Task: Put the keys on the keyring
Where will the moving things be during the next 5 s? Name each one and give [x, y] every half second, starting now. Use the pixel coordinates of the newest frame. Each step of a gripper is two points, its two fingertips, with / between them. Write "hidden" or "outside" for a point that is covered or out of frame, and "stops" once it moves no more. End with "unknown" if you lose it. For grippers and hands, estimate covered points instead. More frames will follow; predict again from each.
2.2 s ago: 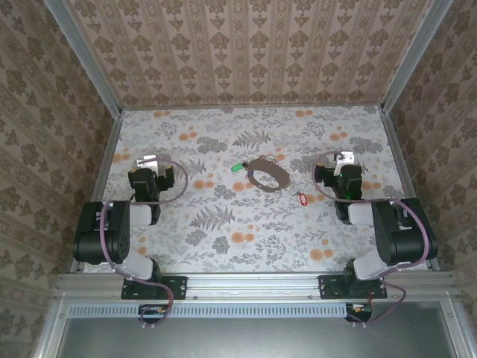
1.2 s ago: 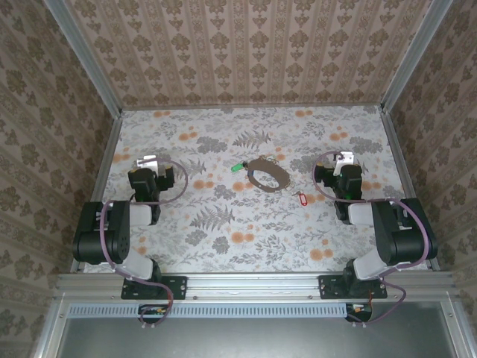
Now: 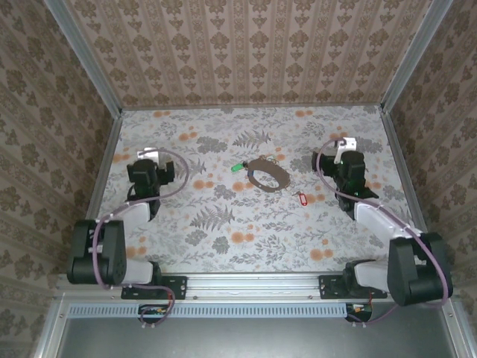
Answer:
metal keyring plate with tagged keys: [267, 174] [267, 174] [267, 174] [267, 174] [267, 174] [257, 189] [246, 205] [242, 211] stops
robot's left gripper: [139, 164]/[165, 163] [203, 160]/[227, 164] [214, 175]/[236, 179] [203, 176]/[226, 178] [201, 175]/[223, 175] [199, 175]/[221, 175] [196, 185]/[219, 185] [229, 185]/[237, 187] [246, 192]/[252, 194] [252, 199]/[258, 201] [259, 204]/[264, 206]
robot's right gripper: [319, 152]/[347, 153] [280, 155]/[304, 153] [270, 174]/[287, 170] [266, 179]/[284, 169] [270, 181]/[288, 171] [261, 197]/[279, 185] [249, 199]/[269, 190] [254, 195]/[267, 192] [266, 198]/[278, 199] [277, 188]/[291, 190] [284, 184]/[297, 186]

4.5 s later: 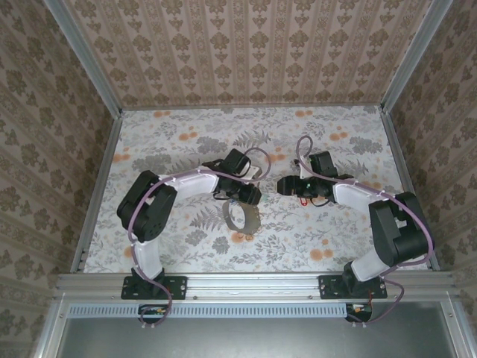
robot's left gripper: [252, 199]/[258, 201] [258, 204]/[264, 206] [256, 204]/[261, 206] [243, 199]/[247, 200] [251, 199]/[257, 201] [253, 201]/[258, 204] [254, 203]/[258, 205] [257, 205]/[259, 207] [259, 206]/[259, 206] stops
robot's right gripper: [277, 188]/[291, 190] [284, 184]/[297, 186] [284, 187]/[297, 189] [262, 200]/[270, 199] [269, 198]/[280, 198] [278, 195]/[290, 196] [281, 195]/[293, 196] [282, 195]/[294, 196] [282, 195]/[294, 196] [269, 204]/[278, 202] [267, 202]/[273, 198]

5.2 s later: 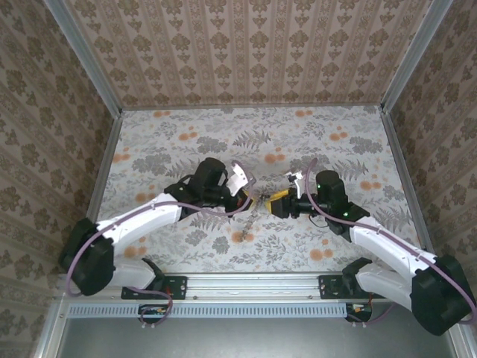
metal keyring plate with tagged keys: [252, 213] [253, 215] [253, 216] [253, 216] [254, 216] [254, 216] [253, 217] [253, 218] [247, 216] [234, 203] [236, 212]
robot's left gripper: [254, 201]/[254, 201] [252, 196]/[252, 197] [232, 184]/[234, 186] [222, 183]/[226, 185] [218, 183]/[222, 184] [217, 181]/[221, 183] [217, 181]/[221, 183] [217, 181]/[221, 182] [216, 180]/[221, 181] [218, 177]/[222, 180] [226, 188]/[227, 191]
robot's right gripper: [265, 204]/[271, 198] [265, 203]/[271, 196] [265, 196]/[274, 191] [245, 195]/[253, 192] [247, 198]/[254, 195] [247, 199]/[254, 196] [246, 201]/[251, 198] [249, 200]/[250, 200] [242, 195]/[243, 195] [234, 186]/[234, 186] [235, 188]/[235, 187]

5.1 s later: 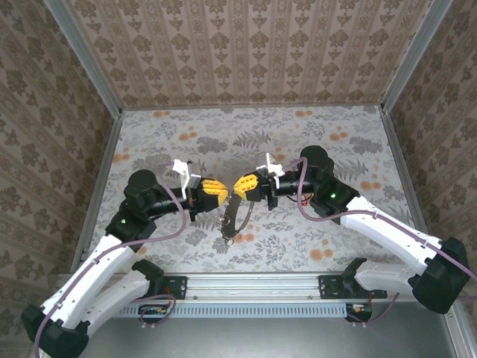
robot's left gripper: [226, 189]/[227, 192] [232, 191]/[233, 195] [232, 192]/[232, 195] [234, 193]/[235, 200] [232, 192]/[234, 200] [236, 194]/[237, 199] [236, 197]/[236, 197] [234, 201]/[234, 201] [238, 208]/[238, 208] [239, 211]/[239, 211] [240, 204]/[240, 204]
robot's right gripper: [235, 189]/[235, 188] [235, 189]/[235, 188] [235, 192]/[235, 192] [237, 194]/[237, 194] [238, 196]/[238, 195] [238, 194]/[238, 194] [239, 195]/[239, 194] [251, 201]/[251, 193] [250, 205]/[251, 198] stops

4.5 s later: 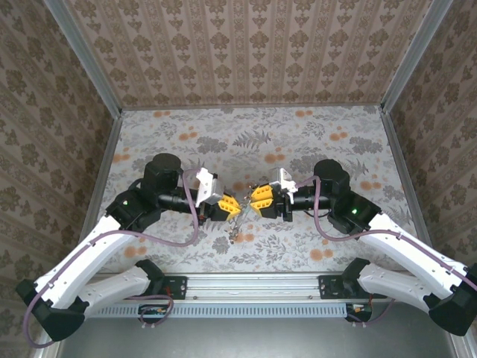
metal keyring plate with tagged keys: [240, 214] [238, 213] [236, 211] [235, 213] [234, 216] [234, 219] [236, 223] [237, 226] [232, 217] [233, 216] [233, 208]
robot's left gripper: [239, 211]/[239, 211] [240, 204]/[240, 204] [241, 206]/[241, 206] [240, 210]/[240, 210] [239, 211]/[239, 211] [239, 209]/[239, 209] [232, 197]/[233, 206] [230, 195]/[231, 204] [233, 197]/[233, 204] [234, 199]/[235, 205] [235, 193]/[237, 211]
robot's right gripper: [250, 205]/[250, 199] [252, 205]/[253, 197] [253, 205]/[253, 197] [247, 212]/[248, 204] [243, 211]/[243, 206] [243, 211]/[243, 206] [247, 208]/[247, 208] [245, 211]/[245, 210] [247, 200]/[247, 199] [247, 194]/[247, 193] [246, 185]/[246, 184]

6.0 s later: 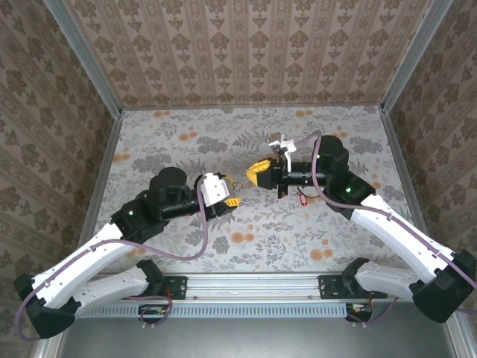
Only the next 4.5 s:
robot's left gripper: [235, 185]/[239, 198] [234, 187]/[235, 189] [230, 189]/[231, 191] [229, 189]/[230, 191] [227, 193]/[228, 195] [226, 192]/[227, 195] [225, 191]/[226, 193] stops

